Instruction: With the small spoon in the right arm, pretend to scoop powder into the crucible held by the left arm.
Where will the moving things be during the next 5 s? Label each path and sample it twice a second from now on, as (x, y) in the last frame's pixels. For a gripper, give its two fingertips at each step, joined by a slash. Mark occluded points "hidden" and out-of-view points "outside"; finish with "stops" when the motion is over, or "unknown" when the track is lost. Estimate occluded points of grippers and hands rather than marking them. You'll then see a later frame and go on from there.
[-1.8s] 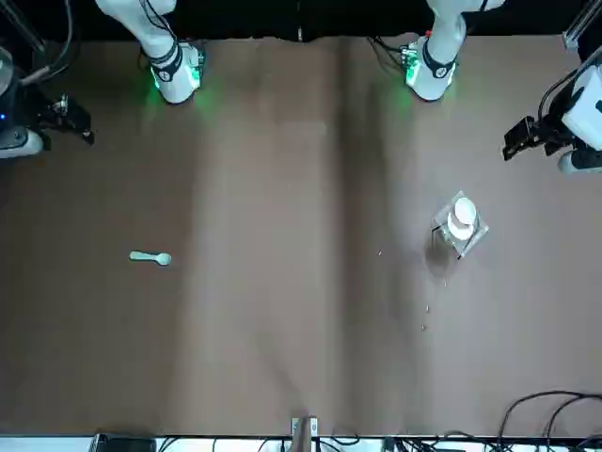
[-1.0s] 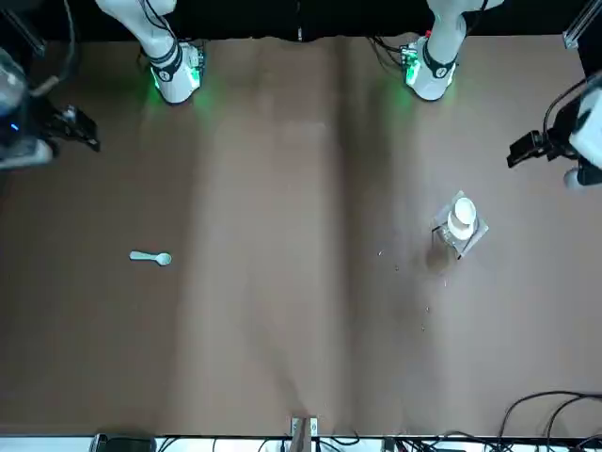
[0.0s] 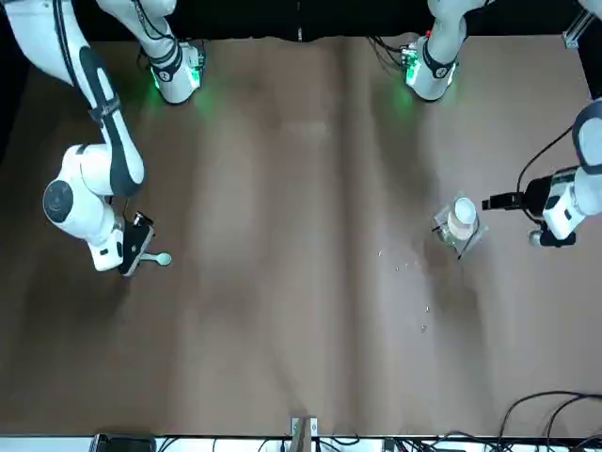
small pale green spoon: (151, 258) (151, 258) (151, 258) (147, 255) (146, 255) (145, 255) (145, 255) (145, 257) (147, 253) (169, 234) (217, 215)
small white crucible: (465, 211) (465, 211) (465, 211) (464, 211) (463, 211) (461, 212) (441, 213) (399, 213) (372, 215) (366, 221) (367, 223)
left gripper: (153, 229)/(148, 243) (141, 246)/(138, 261) (142, 251)/(140, 262) (136, 251)/(135, 257) (135, 251)/(134, 256) (134, 250)/(133, 256) (133, 250)/(132, 256) (133, 253)/(132, 258) (135, 249)/(134, 254) (158, 227)/(156, 232) (208, 201)/(204, 206)
right gripper: (483, 202)/(483, 208) (468, 214)/(469, 219) (465, 211)/(466, 216) (463, 209)/(464, 213) (465, 208)/(465, 212) (465, 209)/(466, 213) (445, 210)/(446, 214) (402, 209)/(403, 214) (375, 210)/(376, 214) (369, 216)/(370, 220) (370, 218)/(371, 222)

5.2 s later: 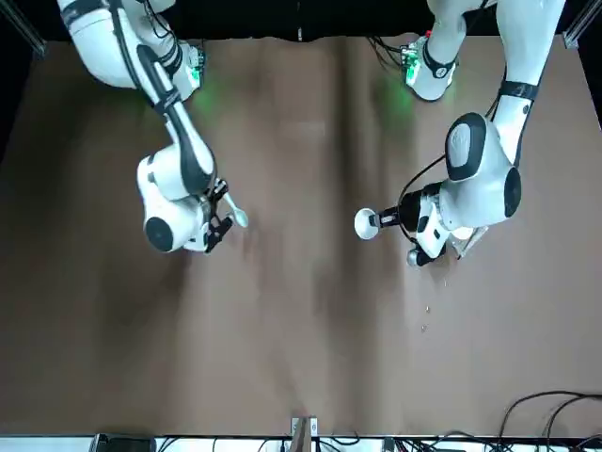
small pale green spoon: (234, 208) (261, 205) (269, 228) (269, 245) (268, 238) (278, 209) (292, 177) (303, 176) (305, 178) (278, 194) (242, 216)
small white crucible: (367, 223) (368, 224) (369, 225) (365, 225) (352, 223) (330, 221) (313, 221) (308, 220) (307, 221) (329, 228) (359, 236)
left gripper: (227, 192)/(223, 196) (257, 189)/(252, 191) (267, 208)/(262, 211) (268, 224)/(263, 227) (267, 215)/(262, 217) (277, 184)/(273, 187) (293, 151)/(290, 155) (305, 151)/(303, 155) (308, 153)/(306, 157) (279, 171)/(277, 174) (241, 194)/(238, 198)
right gripper: (370, 218)/(371, 222) (371, 219)/(371, 223) (372, 220)/(373, 224) (368, 220)/(369, 223) (356, 217)/(357, 221) (334, 214)/(335, 218) (316, 213)/(318, 217) (311, 212)/(313, 215) (310, 212)/(312, 215) (333, 219)/(335, 223) (364, 228)/(365, 232)

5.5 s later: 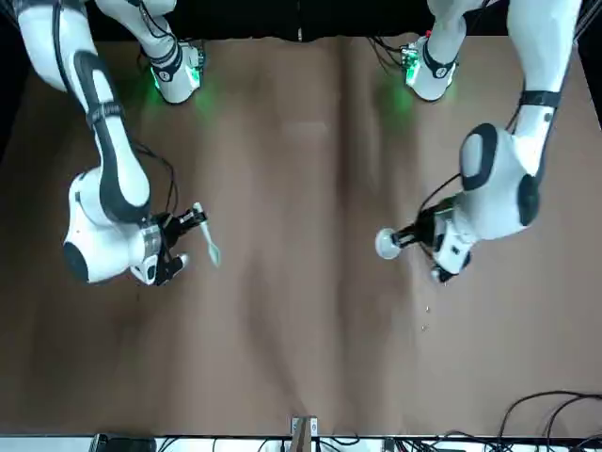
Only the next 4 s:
small pale green spoon: (208, 236) (183, 247) (165, 255) (155, 259) (150, 261) stops
small white crucible: (388, 244) (429, 227) (456, 216) (459, 213) stops
left gripper: (205, 216)/(202, 219) (176, 233)/(173, 238) (155, 247)/(152, 252) (144, 254)/(143, 259) (139, 256)/(138, 263) (136, 246)/(132, 261) (145, 224)/(139, 240) (141, 199)/(136, 213) (131, 173)/(130, 185)
right gripper: (392, 236)/(394, 241) (433, 222)/(434, 226) (458, 213)/(459, 217) (461, 211)/(462, 215) (462, 209)/(462, 214) (465, 211)/(466, 216) (485, 212)/(485, 219) (481, 210)/(482, 219) (467, 207)/(471, 219)

